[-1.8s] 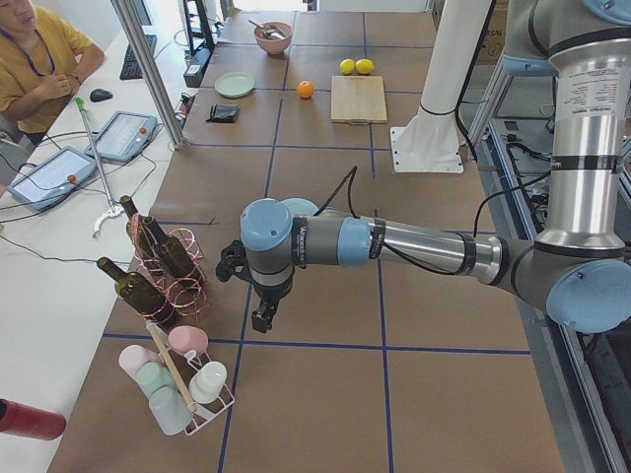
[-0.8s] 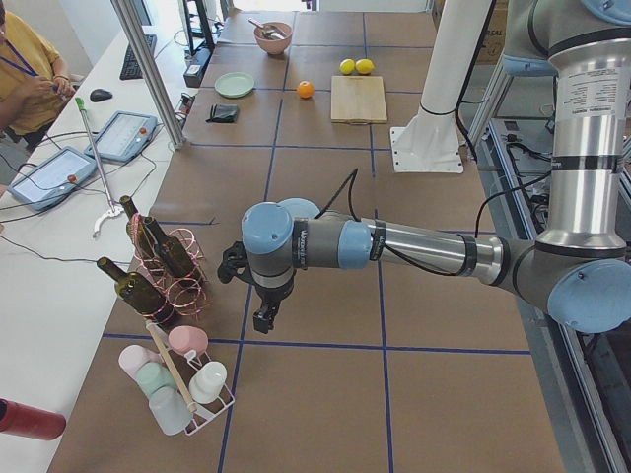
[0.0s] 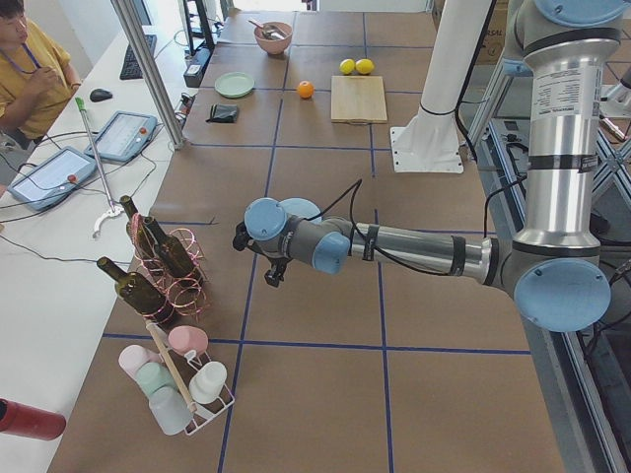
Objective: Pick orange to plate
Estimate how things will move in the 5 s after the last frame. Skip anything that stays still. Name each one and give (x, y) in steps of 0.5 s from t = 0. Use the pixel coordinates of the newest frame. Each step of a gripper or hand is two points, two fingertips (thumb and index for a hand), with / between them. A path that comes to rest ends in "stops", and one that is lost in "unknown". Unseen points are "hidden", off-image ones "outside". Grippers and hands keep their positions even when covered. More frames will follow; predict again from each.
light blue plate: (295, 220) (295, 220) (295, 220) (294, 215) (290, 194) (290, 175) (297, 162) (304, 149) stops
left gripper: (272, 287)/(279, 281) (284, 259)/(288, 252) (288, 251)/(291, 245) (290, 241)/(292, 237) (286, 220)/(288, 215) (286, 200)/(288, 195) (293, 184)/(295, 179) (300, 167)/(302, 163) (303, 159)/(305, 154) stops
right gripper: outside outside outside outside outside outside outside (308, 20)/(309, 17) (305, 41)/(305, 36) (305, 62)/(305, 57) (306, 81)/(306, 75)
hand on the left: (47, 68)/(57, 73) (29, 63)/(38, 68) (24, 63)/(33, 68) (20, 64)/(30, 69) (18, 66)/(26, 73) (17, 67)/(24, 75) (18, 63)/(25, 70) (19, 59)/(26, 65) (22, 67)/(30, 72) (20, 69)/(28, 77) (17, 68)/(24, 78)
hand on the right: (64, 88)/(67, 98) (67, 88)/(69, 98) (67, 88)/(69, 98) (65, 89)/(68, 98) (62, 88)/(66, 98) (60, 88)/(64, 99) (61, 88)/(65, 99) (62, 88)/(66, 99) (57, 86)/(62, 96) (38, 66)/(39, 71) (12, 39)/(8, 34)

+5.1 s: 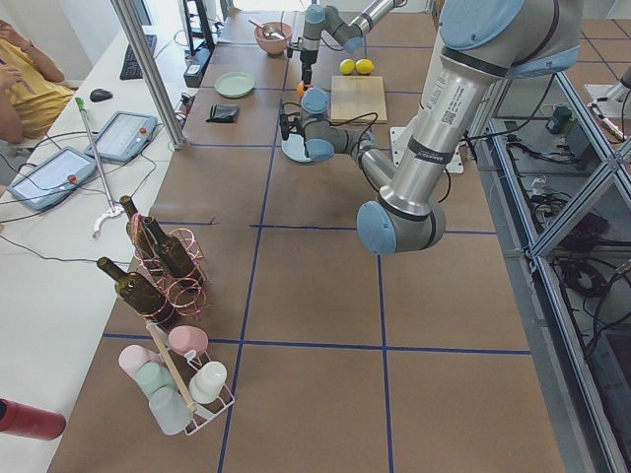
orange: (306, 90) (306, 90) (306, 91) (304, 107) (302, 124) (302, 135) (305, 141) hidden hidden hidden hidden
left gripper: (306, 159)/(308, 153) (306, 159)/(308, 153) (306, 159)/(308, 153) (305, 158)/(307, 152) (305, 157)/(307, 151) (304, 157)/(306, 151) (304, 157)/(306, 151) (297, 173)/(300, 168) (289, 192)/(293, 187) (282, 215)/(287, 210) (276, 265)/(283, 260)
right gripper: (307, 86)/(307, 80) (307, 89)/(307, 83) (306, 94)/(306, 87) (304, 111)/(305, 103) (302, 128)/(303, 120) (302, 139)/(303, 130) (305, 145)/(306, 136) (300, 115)/(301, 107) (293, 80)/(295, 74) (288, 50)/(290, 45) outside
hand on the left: (16, 68)/(23, 78) (16, 68)/(23, 78) (16, 69)/(23, 79) (14, 65)/(21, 73) (12, 61)/(19, 67) (11, 58)/(18, 62) stops
hand on the right: (5, 33)/(0, 25) (4, 32)/(0, 24) (4, 32)/(0, 24) (7, 34)/(2, 27) (10, 37)/(4, 30) (14, 43)/(8, 39) (19, 52)/(12, 51) stops

